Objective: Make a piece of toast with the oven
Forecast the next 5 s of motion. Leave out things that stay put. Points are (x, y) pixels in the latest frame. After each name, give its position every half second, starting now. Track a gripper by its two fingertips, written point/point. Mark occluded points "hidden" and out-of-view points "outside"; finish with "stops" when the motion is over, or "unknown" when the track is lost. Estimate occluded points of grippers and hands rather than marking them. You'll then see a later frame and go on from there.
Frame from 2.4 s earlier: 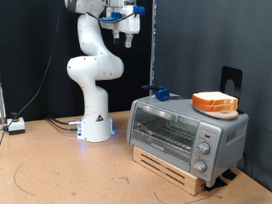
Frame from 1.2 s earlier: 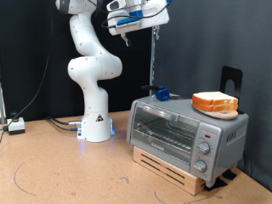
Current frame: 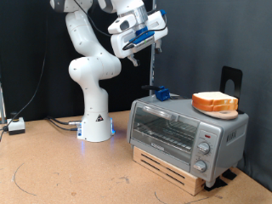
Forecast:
glass oven door with handle: (163, 132) (163, 132) (163, 132) (163, 132) (163, 132) (162, 132) (162, 133) (159, 135) (155, 140) (151, 146) (148, 150)
gripper: (139, 64)/(157, 54) (133, 77)/(152, 67) (131, 84)/(150, 74) (131, 95)/(147, 85) (129, 102)/(147, 92) (133, 111)/(150, 101) (132, 117)/(150, 108) (124, 120)/(143, 112) (111, 128)/(132, 121) (103, 139)/(125, 133) (99, 149)/(122, 144)

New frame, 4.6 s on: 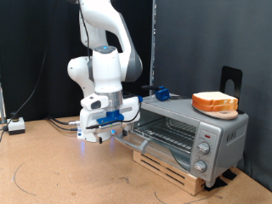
glass oven door with handle: (150, 147) (147, 151) (147, 153) (144, 161) (142, 169) stops
gripper: (102, 142)/(124, 136) (100, 151)/(123, 145) (104, 159)/(128, 153) (98, 167)/(121, 162) (92, 176)/(115, 171) (76, 177)/(101, 174) (78, 173)/(102, 166) (96, 150)/(116, 136) (95, 132)/(114, 117) (117, 119)/(129, 99) (140, 95)/(141, 74)

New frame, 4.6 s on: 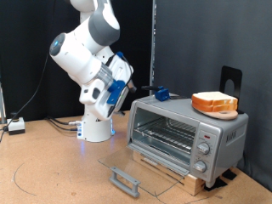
gripper: (124, 113)/(134, 93) (142, 92)/(142, 73) (145, 85)/(141, 70) (154, 69)/(142, 62) (152, 61)/(141, 56) (151, 61)/(142, 56) (154, 72)/(143, 67) (159, 82)/(148, 78) (162, 92)/(152, 87) (165, 97)/(154, 91) (167, 97)/(157, 91)

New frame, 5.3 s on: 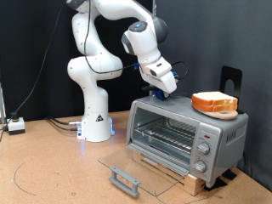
fork with blue grip block: (163, 92) (164, 86) (162, 83) (154, 83) (135, 90) (128, 96) (139, 99) (142, 101) (148, 99) (155, 97) (161, 98)
gripper: (166, 96)/(159, 92) (167, 90)/(162, 87) (166, 80)/(160, 78) (153, 86)/(150, 85) (131, 93)/(131, 91) (124, 98)/(123, 95) (137, 102)/(136, 98) (141, 105)/(139, 100) (147, 101)/(145, 97) (155, 100)/(152, 96) (161, 101)/(158, 97)

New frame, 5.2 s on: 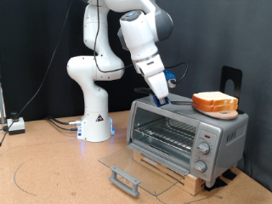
fork with blue grip block: (163, 99) (165, 98) (166, 97) (165, 95) (164, 91) (162, 94) (161, 98) (164, 99) (165, 98) (165, 96) (165, 90)
gripper: (162, 102)/(159, 98) (164, 101)/(161, 97) (165, 99)/(162, 95) (164, 98)/(161, 94) (163, 95)/(160, 91) (161, 97)/(158, 93) (160, 101)/(157, 97) (163, 102)/(160, 98) (164, 101)/(161, 98) (164, 99)/(161, 96) (164, 94)/(161, 90)

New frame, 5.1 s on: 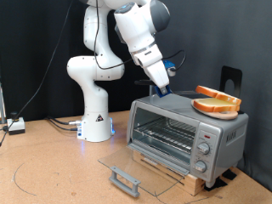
fork with blue grip block: (164, 89) (165, 88) (164, 90) (164, 95) (164, 98) (165, 96) (165, 93) (166, 92) (175, 94) (185, 95) (188, 94)
gripper: (164, 92)/(161, 89) (164, 91)/(161, 88) (164, 93)/(161, 90) (160, 97)/(157, 93) (163, 101)/(161, 97) (164, 100)/(162, 96) (164, 95)/(161, 91) (165, 95)/(162, 91) (173, 97)/(170, 94) (184, 98)/(180, 94) (187, 97)/(184, 94)

